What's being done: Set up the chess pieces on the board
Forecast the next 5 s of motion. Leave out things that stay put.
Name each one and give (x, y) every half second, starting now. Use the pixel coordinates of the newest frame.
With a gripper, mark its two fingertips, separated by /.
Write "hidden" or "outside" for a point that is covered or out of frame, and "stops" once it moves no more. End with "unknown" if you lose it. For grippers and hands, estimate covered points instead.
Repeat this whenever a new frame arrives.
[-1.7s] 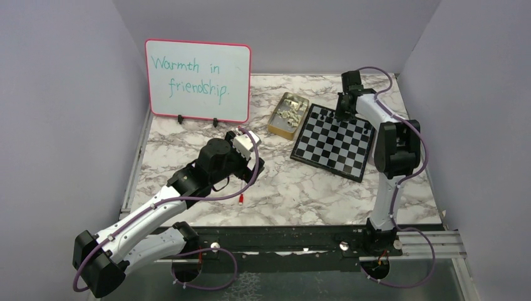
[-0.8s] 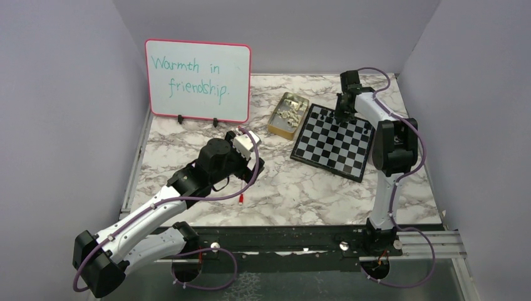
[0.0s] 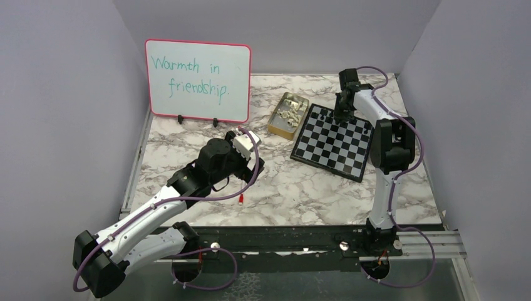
robot's right gripper: (337, 121)/(338, 122) (335, 122)/(339, 122) (335, 123)/(339, 124) (335, 123)/(338, 124) (334, 123)/(339, 124) (340, 112)/(347, 114) (381, 120)/(387, 121) (389, 134)/(394, 136) (395, 138)/(400, 139) (394, 139)/(399, 141) (394, 142)/(398, 143)

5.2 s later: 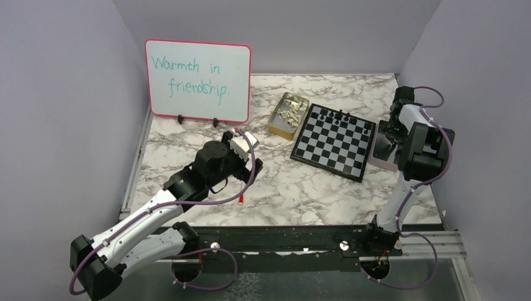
black chess pawn: (394, 146) (393, 145) (396, 137) (384, 127) (356, 126) (345, 124) stops
robot's right gripper: (394, 142)/(397, 143) (396, 142)/(396, 142) (399, 135)/(400, 135) (383, 124)/(384, 124) (349, 125)/(349, 125) (347, 122)/(347, 122) (346, 121)/(347, 121) (346, 121)/(346, 121) (344, 121)/(346, 121) (343, 119)/(346, 119) (351, 108)/(356, 109)

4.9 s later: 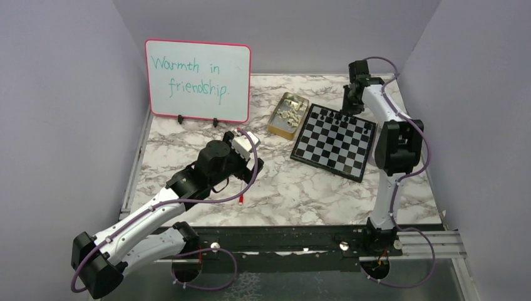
robot's right gripper: (345, 113)/(350, 114) (375, 114)/(380, 115) (396, 124)/(401, 125) (394, 134)/(399, 134) (394, 139)/(399, 139) (396, 138)/(401, 138) (396, 139)/(401, 139) (397, 139)/(400, 138) (396, 138)/(396, 138) (399, 132)/(402, 132) (398, 124)/(400, 126)

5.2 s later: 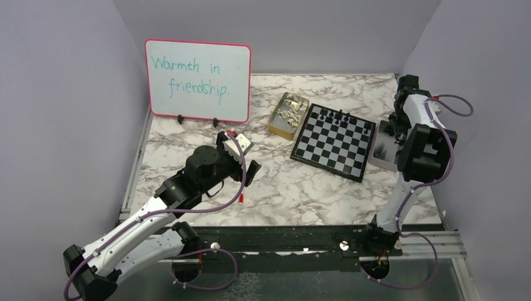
black chess piece: (398, 136) (398, 136) (398, 136) (398, 136) (397, 137) (397, 133) (384, 119) (355, 125) (330, 132) (336, 144) (338, 150)
robot's right gripper: (396, 130)/(398, 134) (397, 136)/(399, 143) (398, 139)/(400, 145) (398, 139)/(399, 145) (399, 141)/(399, 143) (402, 135)/(402, 136) (383, 118)/(383, 119) (352, 124)/(353, 125) (326, 130)/(327, 131) (337, 143)/(338, 143) (341, 152)/(342, 152)

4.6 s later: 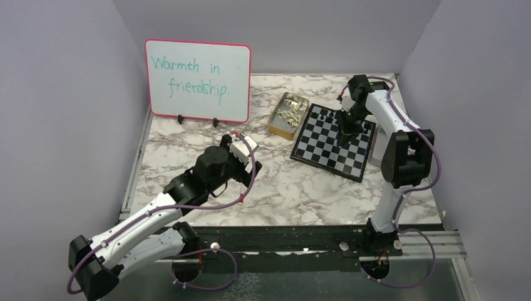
black chess piece: (339, 146) (337, 151) (335, 156) (334, 157) (333, 156) (332, 159) stops
robot's right gripper: (339, 145)/(340, 145) (340, 154)/(341, 154) (335, 161)/(336, 161) (335, 149)/(337, 149) (332, 159)/(335, 159) (331, 160)/(337, 159) (331, 153)/(336, 153) (332, 153)/(339, 152) (332, 155)/(336, 155) (333, 161)/(336, 161) (334, 160)/(336, 160)

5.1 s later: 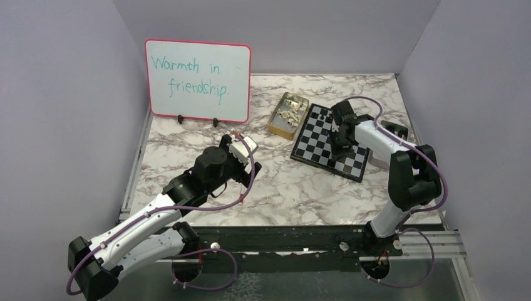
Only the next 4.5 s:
black chess piece: (332, 160) (328, 140) (324, 120) (320, 112) (316, 114) stops
robot's left gripper: (241, 149)/(260, 167) (244, 152)/(263, 170) (257, 154)/(275, 171) (245, 141)/(266, 153) (241, 141)/(262, 156) stops
robot's right gripper: (334, 159)/(335, 159) (330, 129)/(332, 129) (323, 114)/(324, 113) (318, 104)/(319, 103) (315, 111)/(316, 110) stops

